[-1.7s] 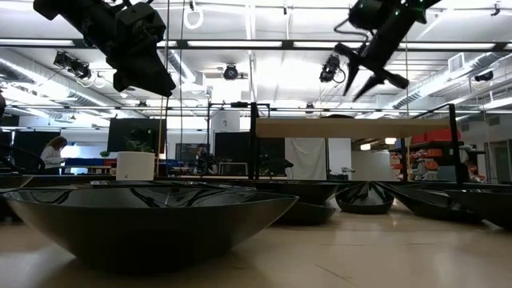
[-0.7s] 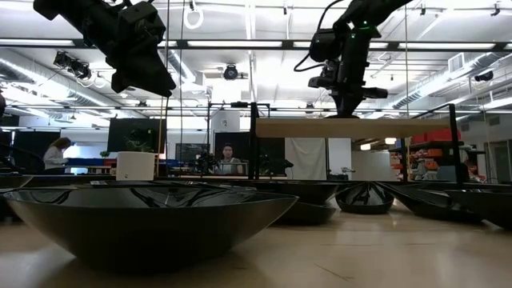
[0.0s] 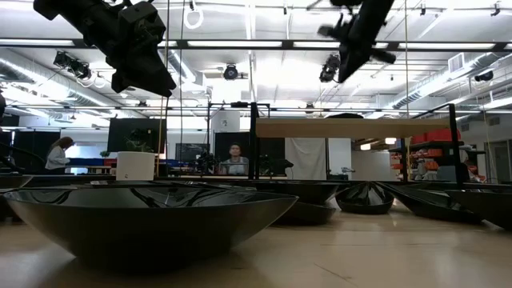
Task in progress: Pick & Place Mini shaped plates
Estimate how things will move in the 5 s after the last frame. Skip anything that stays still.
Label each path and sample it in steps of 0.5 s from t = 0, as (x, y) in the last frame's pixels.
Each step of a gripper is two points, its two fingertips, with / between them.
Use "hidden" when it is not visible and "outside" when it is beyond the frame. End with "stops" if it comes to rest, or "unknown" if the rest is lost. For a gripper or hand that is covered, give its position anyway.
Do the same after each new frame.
small black mini dish: hidden hidden hidden hidden hidden hidden hidden hidden (459, 189) (447, 176) (433, 160)
robot's left gripper: (171, 95)/(175, 88) (171, 95)/(175, 88) (168, 93)/(170, 84) (165, 94)/(167, 84) (119, 128)/(122, 123) (125, 126)/(129, 120) (137, 121)/(141, 115) (138, 120)/(142, 115) (139, 120)/(144, 114) (141, 119)/(145, 114) (144, 117)/(148, 112)
robot's right gripper: (340, 81)/(340, 81) (335, 22)/(336, 23) (342, 41)/(335, 64) (288, 139)/(296, 148) (270, 142)/(280, 151) (401, 183)/(419, 187) (423, 186)/(451, 192) (424, 186)/(447, 187) (461, 165)/(492, 170) (451, 197)/(471, 202) (438, 179)/(440, 179)

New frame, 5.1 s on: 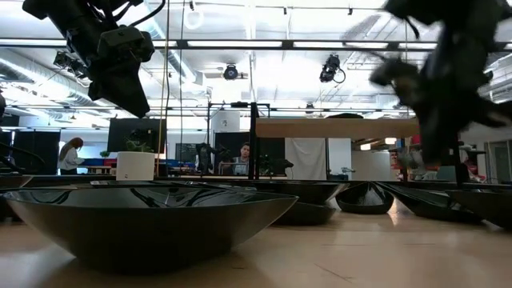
small black mini dish: (430, 157) (367, 124) (305, 91) (292, 106) (292, 113) (293, 115) hidden hidden hidden hidden hidden
robot's left gripper: (144, 117)/(148, 112) (154, 110)/(159, 104) stops
robot's right gripper: (426, 156)/(427, 157) (323, 26)/(323, 26) (300, 76)/(300, 76) (300, 107)/(300, 107) (299, 114)/(299, 114) (300, 116)/(301, 117) (295, 110)/(303, 114) (280, 70)/(288, 76) (272, 58)/(279, 68) (307, 128)/(332, 145) (279, 147)/(296, 160)

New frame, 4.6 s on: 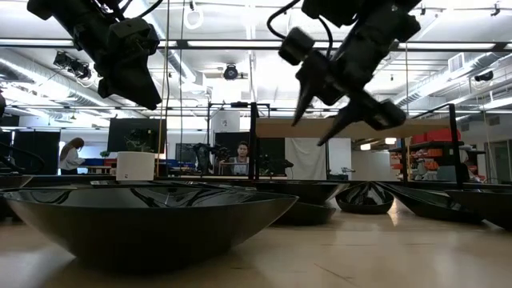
black round mini plate: hidden hidden hidden hidden hidden hidden hidden (333, 53) (344, 97) (345, 112) (343, 110)
robot's left gripper: (156, 109)/(160, 103) (157, 108)/(161, 102) (156, 108)/(160, 102) (156, 108)/(160, 102) (156, 108)/(160, 102) (156, 108)/(160, 102) (156, 108)/(160, 102) (161, 105)/(165, 99) (166, 101)/(171, 95) stops
robot's right gripper: (293, 126)/(317, 144) (278, 155)/(295, 167) (283, 177)/(299, 186) (277, 177)/(293, 187) (278, 184)/(287, 190) (281, 166)/(282, 167) (309, 28)/(309, 28) (348, 55)/(348, 55) (357, 104)/(357, 104) (353, 111)/(353, 111) (351, 109)/(351, 109)

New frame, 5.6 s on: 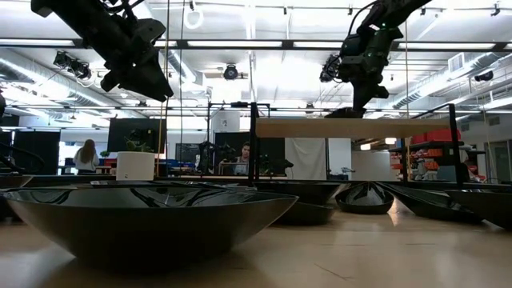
black round mini plate: (348, 113) (348, 115) (348, 115) (346, 114) (346, 114) (339, 113) (334, 107) (339, 108) (339, 114) stops
robot's left gripper: (166, 100)/(173, 95) (166, 100)/(173, 95) (166, 101)/(172, 95) (166, 101)/(173, 95) (169, 98)/(176, 92) (172, 96)/(178, 89) (172, 94)/(174, 87) (171, 94)/(174, 87) (178, 88)/(182, 80) stops
robot's right gripper: (355, 110)/(356, 111) (349, 109)/(352, 111) (350, 108)/(350, 109) (346, 109)/(346, 109) (347, 103)/(349, 105) (345, 114)/(346, 114) (339, 101)/(339, 102) (341, 106)/(342, 107) (336, 108)/(339, 110) (337, 105)/(340, 108) (334, 113)/(335, 114)

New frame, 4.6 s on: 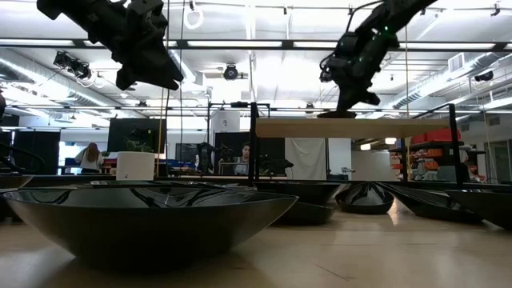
black square mini plate: hidden hidden hidden hidden hidden hidden hidden hidden (145, 155) (259, 71) (292, 70)
robot's left gripper: (179, 88)/(183, 80) (179, 88)/(183, 80) (179, 88)/(183, 80) (179, 89)/(183, 81) (177, 90)/(183, 80) (138, 114)/(140, 109) (96, 174)/(112, 169) (102, 188)/(107, 186) (140, 144)/(140, 144) (248, 59)/(248, 59) (282, 57)/(282, 57)
robot's right gripper: (337, 113)/(337, 114) (333, 116)/(333, 116) (313, 66)/(313, 66) (315, 50)/(315, 50) (442, 63)/(440, 66) (452, 89)/(445, 111) (398, 97)/(397, 113) (392, 93)/(391, 107) (359, 20)/(358, 35) outside (316, 50)/(318, 63)

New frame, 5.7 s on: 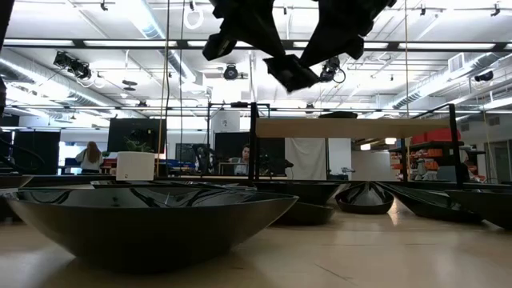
black square mini plate: (291, 73) (322, 109) (378, 44) (383, 63) (377, 97) (379, 104) (383, 110) (385, 110) (385, 114) (386, 117) hidden
robot's left gripper: (282, 57)/(282, 57) (279, 60)/(285, 52) (275, 65)/(287, 52) (281, 62)/(292, 50) (281, 57)/(293, 43) (282, 57)/(294, 43) (275, 19)/(282, 1) outside outside outside (251, 1)/outside
robot's right gripper: (302, 65)/(302, 66) (332, 96)/(332, 96) (388, 38)/(388, 38) (387, 67)/(387, 67) (384, 90)/(384, 90) (387, 96)/(387, 96) (390, 104)/(390, 104) (391, 104)/(391, 104) (389, 109)/(390, 109) (390, 111)/(393, 112) (373, 105)/(381, 108)

